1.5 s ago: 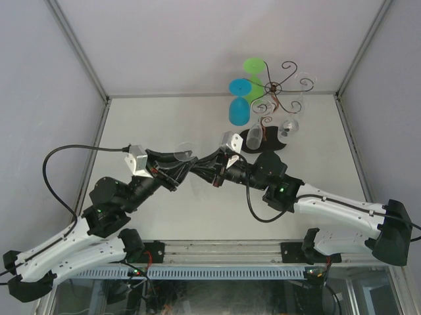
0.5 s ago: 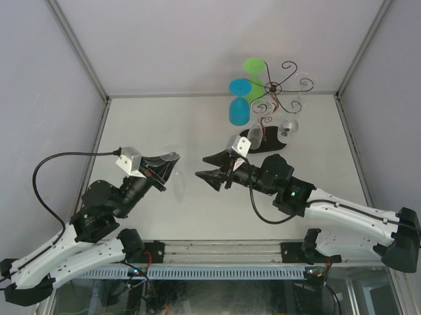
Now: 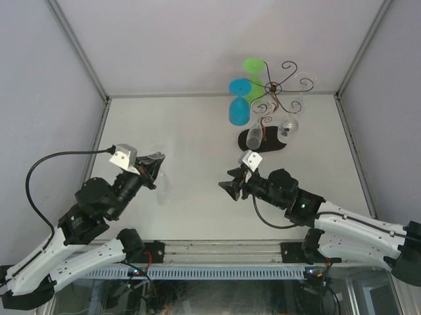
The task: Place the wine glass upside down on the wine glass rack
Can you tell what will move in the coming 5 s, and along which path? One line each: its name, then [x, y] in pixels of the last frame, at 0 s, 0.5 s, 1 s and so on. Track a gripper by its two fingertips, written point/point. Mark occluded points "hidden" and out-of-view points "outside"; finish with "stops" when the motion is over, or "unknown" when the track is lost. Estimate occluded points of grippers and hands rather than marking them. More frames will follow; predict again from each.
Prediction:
blue wine glass: [239, 103] [239, 103] [239, 103] [239, 103] [239, 103] [239, 103] [239, 103] [239, 103] [238, 101] [236, 98] [235, 95]
clear champagne flute: [258, 125] [258, 125] [258, 125] [258, 125] [258, 125] [258, 125] [258, 125] [258, 125] [253, 123] [247, 121] [239, 118]
clear round wine glass: [290, 123] [290, 123] [290, 123] [290, 123] [290, 123] [290, 123] [290, 123] [290, 123] [284, 124] [277, 126] [268, 128]
clear champagne flute: [301, 97] [301, 97] [301, 97] [301, 97] [301, 97] [301, 97] [301, 97] [301, 97] [299, 101] [297, 105] [292, 111]
robot's left gripper: [164, 154]/[164, 154] [168, 156]/[168, 156] [168, 156]/[168, 156] [168, 156]/[168, 156] [169, 157]/[169, 157] [170, 157]/[170, 157] [172, 158]/[172, 158] stops
robot's right gripper: [220, 182]/[227, 172] [247, 175]/[256, 170] [273, 161]/[282, 162] [279, 152]/[286, 152] [313, 119]/[324, 120] [286, 85]/[296, 80] [272, 80]/[279, 76] [270, 80]/[276, 76] [268, 83]/[270, 82] [266, 82]/[268, 82] [261, 83]/[261, 83]

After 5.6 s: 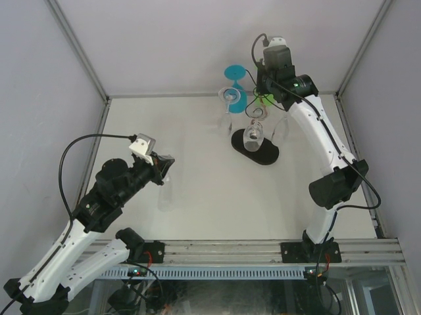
blue wine glass: [236, 90] [239, 89] [237, 90] [237, 90] [237, 90] [237, 90] [237, 90] [237, 90] [237, 90] [239, 89] [245, 86]
green wine glass: [265, 83] [268, 85] [268, 87] [268, 87] [268, 87] [268, 87] [268, 87] [268, 87] [268, 87] [270, 88] [275, 90]
clear champagne flute: [227, 112] [229, 112] [225, 113] [226, 113] [225, 113] [227, 114] [228, 114] [228, 114] [228, 114] [224, 110] [225, 104]
clear round wine glass: [255, 129] [252, 129] [249, 131] [249, 131] [249, 131] [249, 131] [249, 131] [249, 131] [249, 131] [243, 129] [238, 126]
clear champagne flute: [284, 119] [281, 123] [280, 125] [280, 125] [280, 125] [280, 125] [280, 125] [280, 125] [280, 125] [274, 127] [269, 129]
robot's right gripper: [260, 84]/[261, 84] [264, 85]/[264, 85] [259, 86]/[262, 86] [256, 84]/[266, 84] [257, 77]/[275, 70] [252, 84]/[265, 72] [245, 93]/[257, 81] [246, 98]/[257, 86] [246, 96]/[254, 88] [246, 94]/[256, 87] [247, 92]/[259, 87]

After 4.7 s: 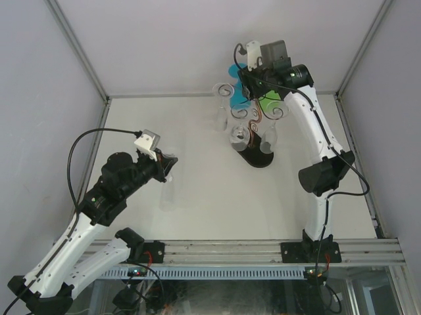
clear champagne flute: [167, 182] [167, 182] [167, 182] [167, 182] [167, 180] [166, 178] [165, 175] [167, 170] [172, 164] [191, 167] [202, 173]
blue wine glass: [240, 88] [247, 85] [258, 83] stops
green wine glass: [271, 89] [277, 91] [284, 94] [287, 94] stops
clear champagne flute: [222, 108] [227, 102] [235, 98] stops
clear round wine glass: [240, 129] [236, 124] [236, 119] stops
robot's left gripper: [176, 158]/[176, 158] [176, 158]/[176, 158] [176, 158]/[176, 158] [176, 158]/[176, 158] [176, 158]/[176, 158] [175, 157]/[175, 157] [172, 152]/[172, 152] [170, 146]/[170, 146] [179, 141]/[179, 141] [198, 147]/[198, 147] [210, 155]/[210, 155]
robot's right gripper: [246, 94]/[257, 87] [249, 90]/[261, 86] [256, 88]/[269, 86] [258, 87]/[271, 86] [254, 88]/[272, 86] [259, 77]/[279, 74] [270, 95]/[291, 87] [246, 150]/[261, 133] [215, 184]/[223, 171] [211, 175]/[215, 167] [203, 174]/[206, 168]

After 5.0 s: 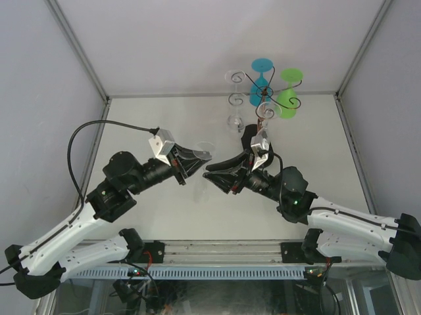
clear champagne flute: [203, 173] [205, 175] [204, 177] [204, 178] [235, 173] [269, 167] [303, 151] [312, 139] [309, 133] [306, 129] [304, 122]
robot's left gripper: [210, 156]/[210, 156] [214, 160]/[214, 160] [213, 159]/[213, 159] [209, 157]/[210, 160] [197, 150]/[205, 161] [176, 148]/[189, 156] [166, 147]/[180, 152] [166, 150]/[180, 154] [161, 148]/[178, 152] [158, 147]/[177, 151] [158, 147]/[180, 151]
robot's right gripper: [203, 173]/[206, 168] [200, 170]/[201, 167] [200, 169]/[200, 168] [201, 170]/[201, 169] [215, 165]/[215, 164] [268, 157]/[268, 157] [312, 141]/[313, 141] [320, 124]/[321, 124] [314, 118]/[315, 118] [311, 115]/[311, 115] [310, 110]/[311, 109]

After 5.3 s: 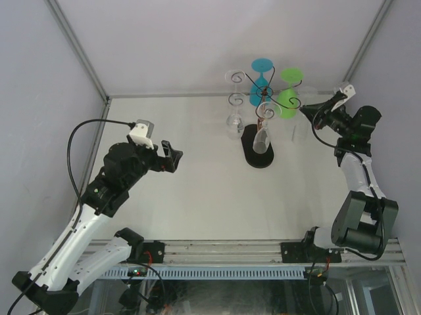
clear champagne flute: [303, 117] [290, 112] [288, 115] [288, 119] [290, 123] [293, 120] [289, 120] stops
robot's left gripper: [159, 147]/[181, 152] [156, 146]/[178, 150] [156, 146]/[178, 150] [156, 146]/[178, 150] [157, 147]/[179, 151] [157, 147]/[179, 151] [157, 147]/[179, 151] [157, 146]/[179, 151] [146, 144]/[169, 147] [131, 158]/[155, 158] [128, 168]/[152, 167]
robot's right gripper: [301, 107]/[301, 106] [287, 105]/[287, 104] [284, 107]/[284, 107] [285, 111]/[286, 110] [288, 115]/[288, 115] [293, 111]/[294, 110] [287, 112]/[288, 111] [287, 116]/[294, 111] [295, 125]/[317, 118] [286, 160]/[310, 151] [299, 175]/[328, 167]

